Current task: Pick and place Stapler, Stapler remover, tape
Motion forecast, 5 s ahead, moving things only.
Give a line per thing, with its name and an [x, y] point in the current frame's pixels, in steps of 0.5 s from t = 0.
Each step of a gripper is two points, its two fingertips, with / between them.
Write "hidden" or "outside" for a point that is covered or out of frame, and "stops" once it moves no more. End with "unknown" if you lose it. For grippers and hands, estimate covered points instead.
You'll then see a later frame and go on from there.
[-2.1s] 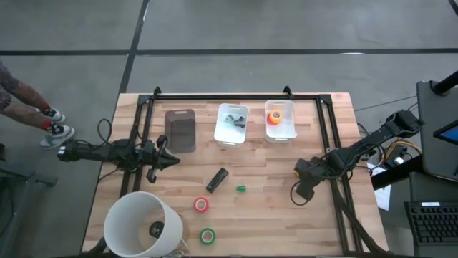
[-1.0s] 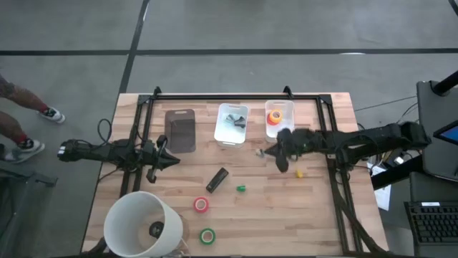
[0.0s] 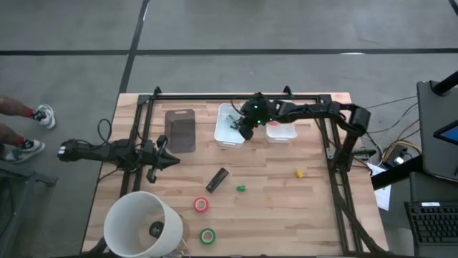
red tape roll: [201, 205] [201, 205] [201, 205] [201, 205] [201, 205] [201, 205] [201, 205] [201, 205] [202, 205] [202, 205] [224, 198]
robot's left gripper: [180, 162]/[180, 162] [180, 162]/[180, 162] [180, 162]/[180, 162] [180, 162]/[180, 162] [175, 145]/[174, 146] [190, 153]/[190, 155] [204, 176]/[205, 183] [204, 196]/[206, 203] [199, 197]/[201, 204] [201, 199]/[201, 202] [223, 191]/[224, 194]
robot's right gripper: [238, 125]/[238, 125] [237, 125]/[237, 124] [240, 148]/[239, 142] [268, 174]/[265, 168] [284, 191]/[280, 185] [286, 191]/[282, 185] [285, 191]/[282, 187] stops

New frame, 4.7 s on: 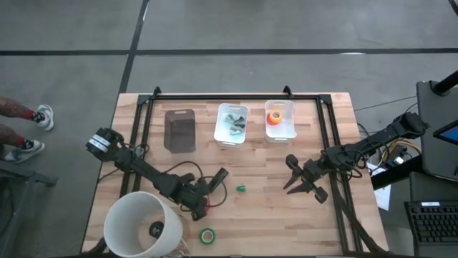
red tape roll: [203, 205] [234, 191] [248, 174] [253, 174] [255, 175] [257, 174] [260, 164] [268, 141] [275, 119] [273, 125] [273, 130]
robot's left gripper: [203, 199]/[204, 201] [236, 182]/[237, 183] [245, 163]/[246, 166] [251, 166]/[252, 169] [254, 167]/[255, 169] [254, 164]/[256, 168] [251, 160]/[254, 167] [251, 148]/[255, 155] [253, 151]/[256, 158] stops
robot's right gripper: [286, 193]/[284, 189] [284, 193]/[282, 190] [276, 192]/[270, 182] [265, 189]/[260, 176] [258, 191]/[254, 179] [256, 187]/[254, 182] [259, 174]/[259, 171] [274, 131]/[275, 129] [274, 124]/[276, 122] [275, 134]/[277, 132] [274, 137]/[275, 134]

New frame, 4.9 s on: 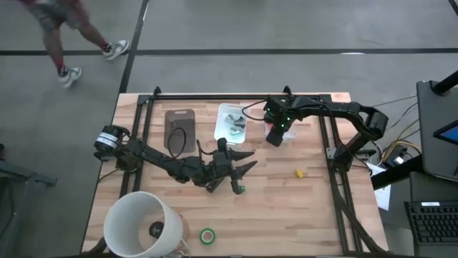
green tape roll: [207, 236] [207, 236] [207, 236] [207, 236] [207, 236] [207, 236] [207, 236] [226, 216] [243, 195] [255, 179] [263, 169]
lamp with white shade: [145, 226] [145, 226] [145, 226] [145, 226] [145, 226] [138, 233] [137, 234] [144, 227] stops
robot's left gripper: [254, 152]/[256, 159] [254, 153]/[257, 160] [256, 165]/[258, 172] [234, 195]/[233, 202] [215, 218]/[214, 225] [208, 226]/[208, 233] [212, 226]/[211, 231] [226, 209]/[226, 211] [243, 175]/[244, 177] [252, 163]/[254, 165] [259, 160]/[260, 162]
robot's right gripper: [274, 136]/[275, 134] [274, 137]/[277, 131] [274, 134]/[278, 128] [276, 144]/[278, 137] [277, 152]/[277, 145] [274, 152]/[275, 145] [274, 152]/[275, 144] [274, 152]/[275, 144] [274, 166]/[271, 158] [276, 180]/[272, 172] [271, 178]/[267, 169]

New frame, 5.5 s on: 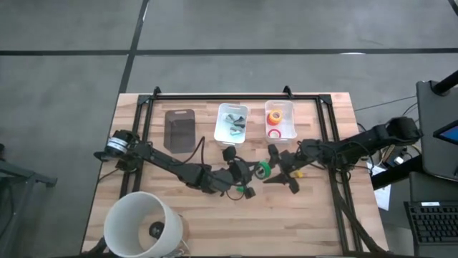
green tape roll: [263, 170] [263, 169] [270, 143] [276, 123] [275, 128] stops
robot's left gripper: [259, 160]/[260, 163] [257, 159]/[260, 164] [251, 158]/[256, 166] [251, 158]/[256, 166] [251, 159]/[255, 167] [251, 159]/[255, 167] [251, 159]/[255, 167] [251, 158]/[255, 166] [251, 158]/[255, 166] [251, 158]/[255, 166] [255, 167]/[259, 176]
robot's right gripper: [263, 182]/[259, 174] [261, 178]/[260, 176] [264, 150]/[264, 148] [273, 129]/[274, 128] [275, 133]/[277, 130] [276, 131]/[280, 123] [286, 148]/[291, 141] [294, 173]/[299, 166] [299, 175]/[304, 168] [297, 175]/[300, 171] [287, 178]/[287, 176]

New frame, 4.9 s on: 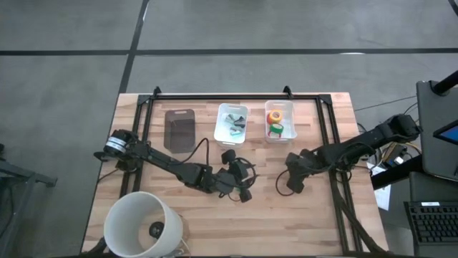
small yellow stapler: hidden [273, 186] [268, 184] [265, 183] [265, 183] [264, 182] [264, 181] [264, 178] [264, 173] [253, 165] hidden
robot's left gripper: [254, 164]/[258, 173] [259, 179]/[260, 189] [262, 179]/[263, 188] [262, 176]/[264, 186] [263, 175]/[265, 184] [263, 177]/[264, 181] [263, 177]/[264, 181] [261, 174]/[262, 178] [258, 170]/[259, 174] [251, 163]/[252, 167] [208, 136]/[211, 139]
robot's right gripper: [291, 176]/[292, 174] [274, 187]/[274, 185] [269, 189]/[269, 186] [267, 185]/[267, 182] [267, 185]/[266, 182] [267, 183]/[266, 180] [267, 184]/[266, 179] [268, 185]/[267, 176] [269, 182]/[269, 173] [270, 169]/[272, 161] [272, 168]/[274, 161]

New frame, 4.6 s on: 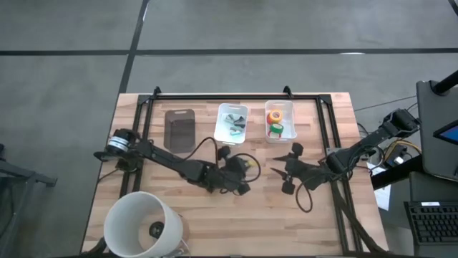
small yellow stapler: [251, 163] hidden hidden hidden hidden [186, 139] stops
robot's left gripper: [247, 161]/[249, 164] [203, 134]/[206, 135] [187, 127]/[190, 128] [184, 130]/[188, 132] [189, 129]/[195, 132] [219, 134]/[225, 140] [235, 152]/[239, 158] [234, 158]/[238, 164] [231, 163]/[235, 169] [221, 165]/[226, 171] [216, 173]/[222, 181]
robot's right gripper: [271, 168]/[273, 160] [272, 168]/[274, 161] [272, 168]/[274, 161] [273, 168]/[274, 162] [272, 167]/[274, 162] [277, 158]/[277, 158] [294, 155]/[294, 155] [296, 151]/[296, 151] [292, 162]/[292, 162] stops

